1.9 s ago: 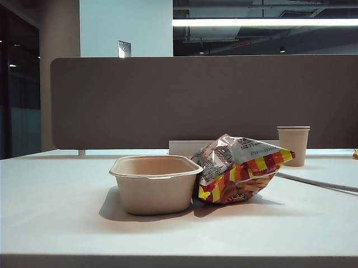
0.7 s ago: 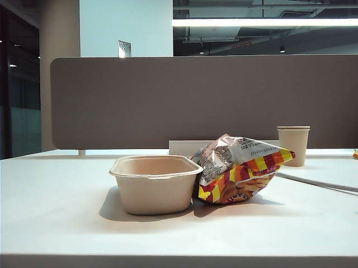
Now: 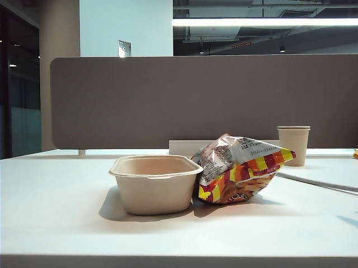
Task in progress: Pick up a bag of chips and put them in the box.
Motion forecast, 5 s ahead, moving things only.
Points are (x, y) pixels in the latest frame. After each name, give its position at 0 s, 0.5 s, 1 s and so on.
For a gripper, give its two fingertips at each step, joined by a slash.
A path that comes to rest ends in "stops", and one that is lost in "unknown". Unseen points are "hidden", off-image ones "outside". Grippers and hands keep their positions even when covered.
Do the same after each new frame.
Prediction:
robot's left gripper: outside outside outside (49, 61)/(59, 21) (119, 70)/(134, 33) (123, 70)/(139, 34) (123, 70)/(139, 33) (123, 70)/(139, 33) (123, 70)/(139, 33) (124, 68)/(139, 32) (125, 64)/(140, 27)
robot's right gripper: outside outside (322, 9)/(336, 29) (263, 77)/(284, 101) (237, 101)/(268, 140) (221, 112)/(246, 151) (214, 122)/(238, 162) (208, 140)/(238, 173) (211, 145)/(242, 177) (211, 145)/(242, 177) (213, 148)/(240, 174)

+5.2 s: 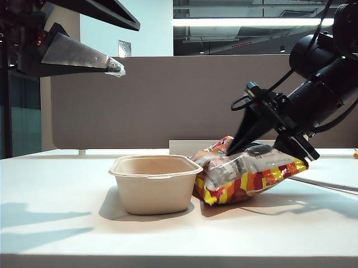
red and yellow chip bag: (243, 171) (242, 170) (239, 167) (240, 161) (246, 145) (229, 120) (203, 98) (179, 108) (158, 131) (149, 146) (157, 150)
beige paper box: (156, 184) (156, 184) (156, 183) (157, 183) (157, 183) (157, 183) (157, 183) (155, 183) (153, 183) (142, 184) (145, 187)
robot's left gripper: (125, 64)/(140, 27) (125, 64)/(140, 27) (125, 64)/(140, 27) (125, 64)/(140, 27) (126, 64)/(140, 27) (127, 60)/(141, 23) (129, 52)/(143, 14) (130, 50)/(143, 10) (132, 46)/(144, 3) (132, 49)/(143, 7) (132, 49)/(143, 7)
robot's right gripper: (216, 151)/(237, 171) (216, 149)/(233, 167) (214, 141)/(228, 156) (214, 138)/(226, 152) (230, 125)/(241, 140) (228, 79)/(238, 96) (195, 60)/(205, 80) (157, 73)/(172, 90) (135, 87)/(153, 103) (140, 106)/(159, 120) (153, 119)/(174, 130)

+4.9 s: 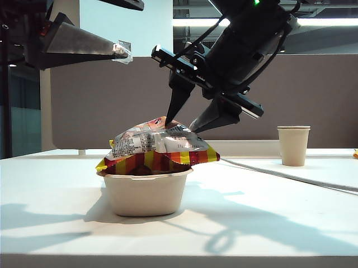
robot's left gripper: (132, 49)/(143, 7) (132, 49)/(144, 6) outside outside outside outside outside outside outside (3, 80)/(5, 79) outside
robot's right gripper: (152, 118)/(172, 130) (168, 83)/(189, 94) outside outside outside outside (326, 15)/(338, 24) (322, 47)/(330, 51) (323, 55)/(329, 58) (327, 97)/(331, 97) (330, 112)/(334, 113)

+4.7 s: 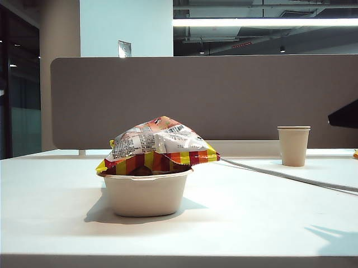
robot's left gripper: outside/(0, 88) outside outside outside outside outside outside outside outside stops
robot's right gripper: (329, 108)/(333, 108) (334, 127)/(338, 127) (335, 132)/(339, 131) (335, 132)/(339, 132) (330, 132)/(334, 132) (326, 130)/(330, 131) (330, 131)/(330, 131) (330, 129)/(330, 129) (340, 123)/(341, 124) outside outside

